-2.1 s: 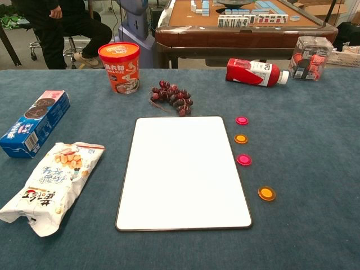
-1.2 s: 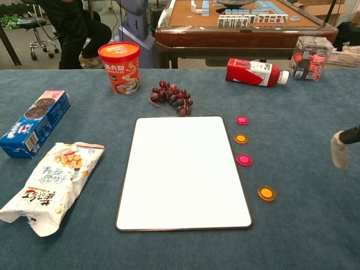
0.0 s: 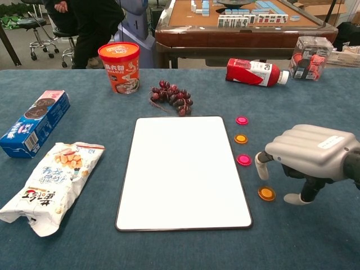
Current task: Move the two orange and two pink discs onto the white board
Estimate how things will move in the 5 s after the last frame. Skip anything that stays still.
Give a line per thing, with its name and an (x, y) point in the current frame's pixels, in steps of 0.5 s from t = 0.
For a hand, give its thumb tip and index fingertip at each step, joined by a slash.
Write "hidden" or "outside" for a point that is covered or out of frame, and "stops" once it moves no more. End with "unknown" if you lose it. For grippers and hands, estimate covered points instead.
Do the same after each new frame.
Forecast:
orange disc: (267, 194) (267, 194) (267, 194) (267, 194) (265, 192) (240, 191) (216, 198) (215, 202) stops
silver robot hand: (286, 198)/(264, 178) (282, 202)/(261, 182) (277, 204)/(258, 185) (274, 203)/(259, 186) (272, 201)/(257, 185) (247, 201)/(232, 183) (224, 201)/(205, 180) (231, 178)/(209, 152) (247, 142)/(231, 119) (255, 134)/(244, 114) (253, 142)/(244, 125)

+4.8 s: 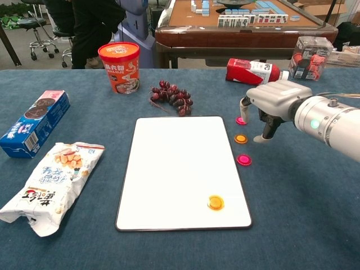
orange disc: (241, 138) (241, 138) (241, 138) (241, 138) (241, 138) (239, 139) (235, 138) (220, 158) (205, 185) (194, 200) (193, 208)
silver robot hand: (255, 139)/(246, 121) (250, 146)/(242, 130) (246, 146)/(239, 132) (244, 145)/(238, 132) (245, 144)/(240, 132) (244, 144)/(240, 133) (239, 144)/(234, 132) (226, 165)/(218, 151) (213, 192)/(202, 176) (203, 207)/(190, 191) (202, 209)/(182, 183)

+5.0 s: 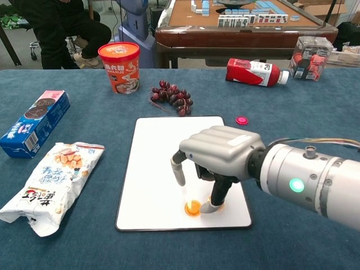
pink disc: hidden (244, 160) (244, 160) (244, 160) (244, 160) (244, 160) (244, 160) (244, 160) (243, 159) (236, 156) (217, 154)
silver robot hand: (202, 209)/(182, 183) (238, 165)/(220, 141) (254, 157)/(239, 134) (262, 159)/(249, 138) (259, 167)/(246, 147) (250, 166)/(241, 148) (249, 165)/(242, 149) (249, 166)/(241, 151) (247, 167)/(241, 152) (239, 164)/(233, 149) (221, 161)/(215, 146)

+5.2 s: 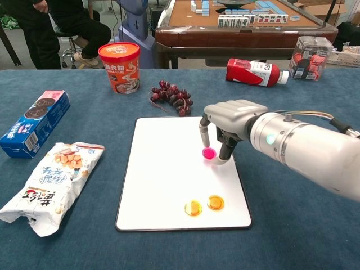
silver robot hand: (214, 160)/(207, 145) (214, 152)/(201, 123) (240, 122)/(230, 98) (255, 114)/(248, 94) (254, 119)/(249, 103) (250, 124)/(246, 110) (244, 126)/(241, 115) (243, 125)/(241, 115) (244, 125)/(242, 115) (243, 126)/(241, 116) (239, 125)/(237, 115)

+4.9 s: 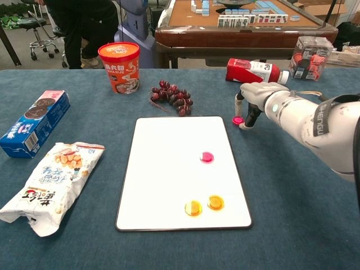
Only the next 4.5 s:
pink disc: (238, 120) (229, 117) (216, 134) (202, 150) (191, 160) (189, 162) stops
silver robot hand: (241, 125)/(238, 115) (233, 123)/(229, 112) (220, 140)/(215, 128) (207, 157)/(201, 144) (197, 165)/(189, 150) (197, 164)/(185, 140) (246, 143)/(238, 128) (323, 123)/(316, 115) outside outside

